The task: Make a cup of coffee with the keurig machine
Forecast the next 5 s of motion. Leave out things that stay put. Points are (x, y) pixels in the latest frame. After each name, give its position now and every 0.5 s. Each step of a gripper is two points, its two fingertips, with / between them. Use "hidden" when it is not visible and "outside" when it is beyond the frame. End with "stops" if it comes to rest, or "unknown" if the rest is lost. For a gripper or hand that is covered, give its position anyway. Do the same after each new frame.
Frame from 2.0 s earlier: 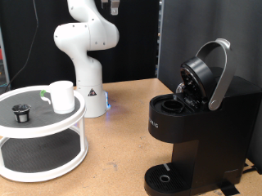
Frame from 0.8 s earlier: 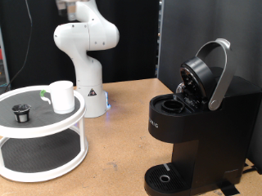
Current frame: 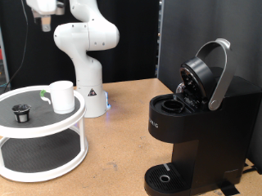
white robot gripper: (46, 31)/(38, 24) (36, 38)/(30, 30) (25, 45)/(22, 37) (22, 56)/(20, 46) (23, 71)/(21, 59) (21, 88)/(19, 75) (22, 104)/(19, 90) (29, 111)/(23, 99) (28, 113)/(22, 100) (26, 115)/(21, 105) (24, 118)/(19, 109)

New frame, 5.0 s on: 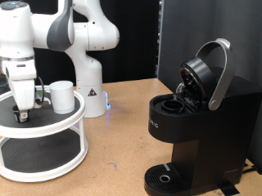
black coffee pod: (21, 113) (21, 111) (17, 87) (34, 85) (50, 83) (59, 83) (81, 81) (98, 76) (110, 73) (121, 72) (131, 71)
white robot gripper: (24, 118)/(19, 109) (23, 114)/(19, 107) (19, 90)/(16, 85) (35, 88)/(33, 82) (51, 85)/(49, 80) (59, 85)/(58, 80) (81, 83)/(79, 77) (97, 78)/(95, 73) (111, 75)/(107, 70) (125, 73)/(117, 68) (138, 71)/(127, 67)

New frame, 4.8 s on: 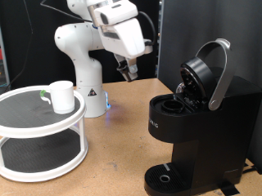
black coffee pod: (128, 71) (136, 70) (144, 68) (148, 67) (150, 70) (154, 75) (163, 84) (169, 93) (171, 100) (171, 103) (172, 106)
white robot gripper: (134, 72)/(124, 67) (143, 71)/(131, 66) (152, 69)/(138, 64) (155, 67)/(142, 62) (157, 70)/(144, 65) (161, 75)/(149, 70) (170, 85)/(157, 79) (177, 94)/(164, 88) (178, 102)/(165, 95) (178, 106)/(165, 98) (183, 110)/(163, 97)

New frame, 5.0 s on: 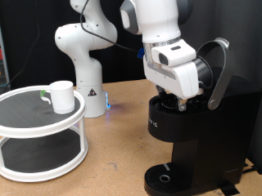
white robot gripper: (183, 110)/(163, 97) (179, 107)/(159, 94) (169, 92)/(150, 81) (164, 81)/(148, 72) (163, 61)/(149, 54) (169, 45)/(155, 41) (180, 39)/(165, 35) (193, 33)/(176, 31) (210, 35)/(194, 33) (222, 33)/(211, 33) (227, 29)/(222, 30)

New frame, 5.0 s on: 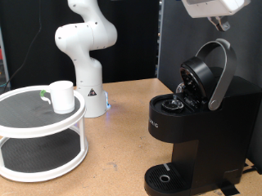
black Keurig lid with silver handle: (206, 76) (206, 76) (205, 76) (199, 76) (191, 81) (186, 90) (184, 96) (183, 98) stops
white robot gripper: (227, 29)/(222, 30) (229, 36)/(224, 36) (228, 41)/(222, 41) (211, 40)/(205, 40) (190, 47)/(184, 46) (168, 65)/(163, 65) (162, 86)/(157, 84) (164, 90)/(160, 88) (169, 84)/(165, 82) (173, 75)/(169, 74) (167, 66)/(163, 65)

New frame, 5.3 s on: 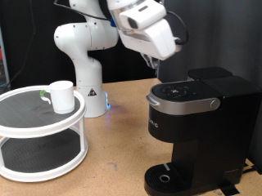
white robot gripper: (157, 67)/(152, 67) (138, 63)/(134, 62) (130, 61)/(127, 60) (113, 54)/(110, 53) (103, 49)/(101, 48) (88, 44)/(86, 43) (75, 40)/(72, 39) (65, 38)/(63, 38) (58, 39)/(56, 38) (53, 39)/(52, 38) (49, 38)/(48, 37)

